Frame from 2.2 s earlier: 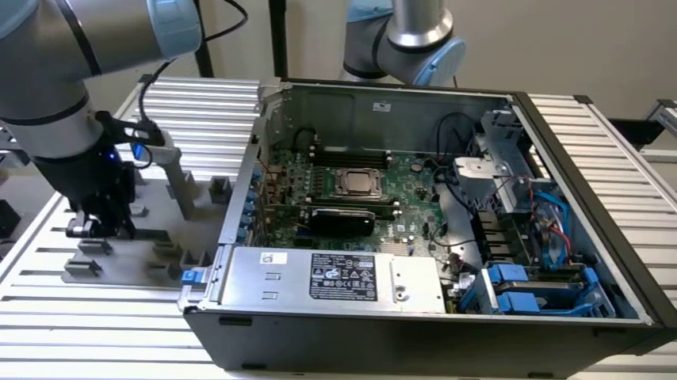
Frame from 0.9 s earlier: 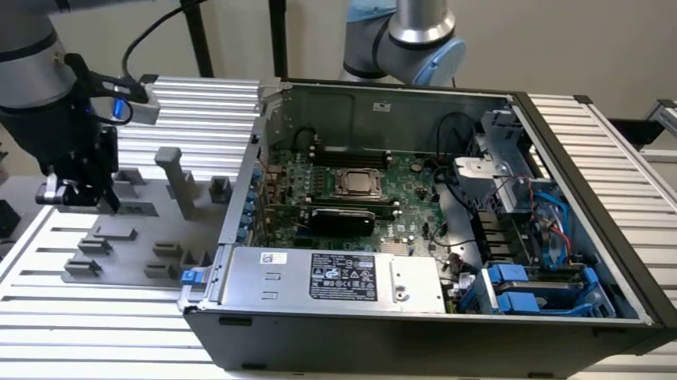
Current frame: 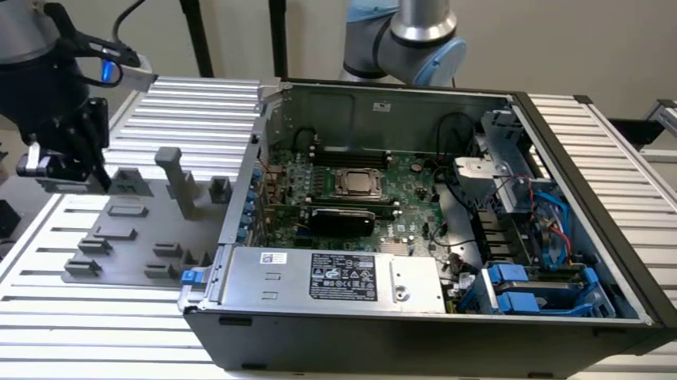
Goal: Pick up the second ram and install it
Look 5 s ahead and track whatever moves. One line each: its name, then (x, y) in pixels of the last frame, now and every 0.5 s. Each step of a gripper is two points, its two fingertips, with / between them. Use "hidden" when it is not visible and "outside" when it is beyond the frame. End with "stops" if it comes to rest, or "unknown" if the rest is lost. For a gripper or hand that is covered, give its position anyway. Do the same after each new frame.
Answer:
green RAM stick: (95, 187) (97, 175) (106, 164) (120, 155) (137, 146) (155, 139) (175, 136) (196, 134) (217, 134) (238, 134) (259, 133)
gripper: (102, 188)/(102, 188) (104, 176)/(104, 176) (114, 166)/(114, 166) (129, 157)/(129, 157) (146, 148)/(146, 148) (164, 140)/(164, 140) (184, 137)/(184, 137) (205, 136)/(205, 136) (226, 136)/(226, 136) (247, 136)/(247, 136) (268, 136)/(268, 136)

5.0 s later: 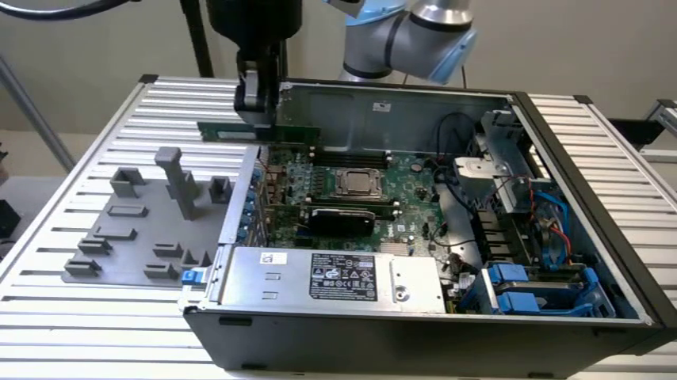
green RAM stick: (259, 133) (276, 130) (293, 127) (309, 123) (323, 121) (330, 121) (338, 121) (345, 121) (352, 121) (356, 123) (360, 125)
gripper: (268, 136)/(268, 136) (288, 135)/(288, 135) (306, 132)/(306, 132) (320, 127)/(320, 127) (329, 122)/(329, 122) (337, 118)/(337, 118) (343, 116)/(343, 116) (349, 119)/(349, 119) (359, 123)/(359, 123) (364, 127)/(364, 127) (364, 127)/(364, 127)

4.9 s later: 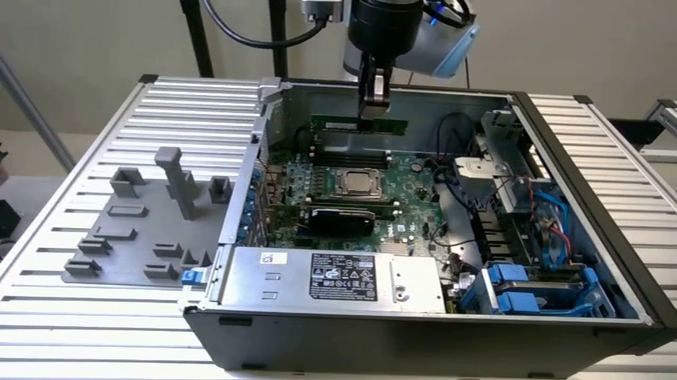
green RAM stick: (360, 125) (360, 125) (360, 125) (360, 126) (359, 130) (359, 135) (358, 140) (357, 145) (357, 150) (356, 155) (355, 159)
gripper: (364, 127)/(364, 127) (364, 127)/(364, 127) (364, 127)/(364, 127) (364, 127)/(364, 127) (364, 133)/(364, 133) (363, 138)/(363, 138) (363, 143)/(363, 143) (362, 147)/(362, 147) (361, 152)/(361, 152) (361, 157)/(361, 157) (360, 161)/(360, 161)

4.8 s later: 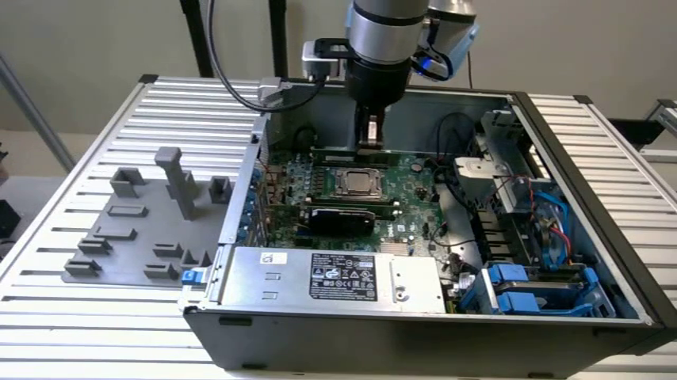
green RAM stick: (355, 157) (355, 161) (355, 166) (355, 170) (354, 175) (354, 178) (354, 182) (354, 186) (354, 189) (354, 192) (353, 195)
gripper: (360, 159)/(360, 159) (360, 164)/(360, 164) (359, 168)/(359, 168) (359, 173)/(359, 173) (358, 177)/(358, 177) (358, 182)/(358, 182) (358, 186)/(358, 186) (359, 188)/(359, 188) (359, 190)/(359, 190) stops

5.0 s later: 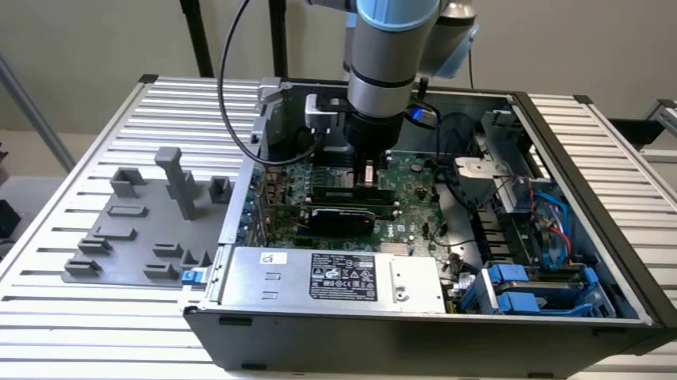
gripper: (358, 195)/(358, 195) (358, 196)/(358, 196) (358, 197)/(358, 197) (358, 198)/(358, 198) (358, 198)/(358, 198) (358, 198)/(358, 198) (358, 199)/(358, 199) (357, 198)/(357, 198) (357, 199)/(357, 199) (357, 199)/(357, 199) (357, 175)/(359, 215)

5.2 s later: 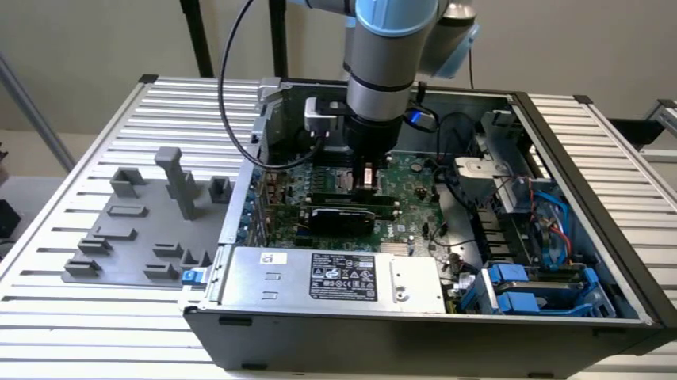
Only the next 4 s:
gripper: (358, 173)/(360, 213) (358, 166)/(361, 206) (358, 191)/(358, 191) (358, 191)/(358, 191) (358, 191)/(358, 191) (358, 191)/(358, 191) (357, 191)/(357, 191) stops

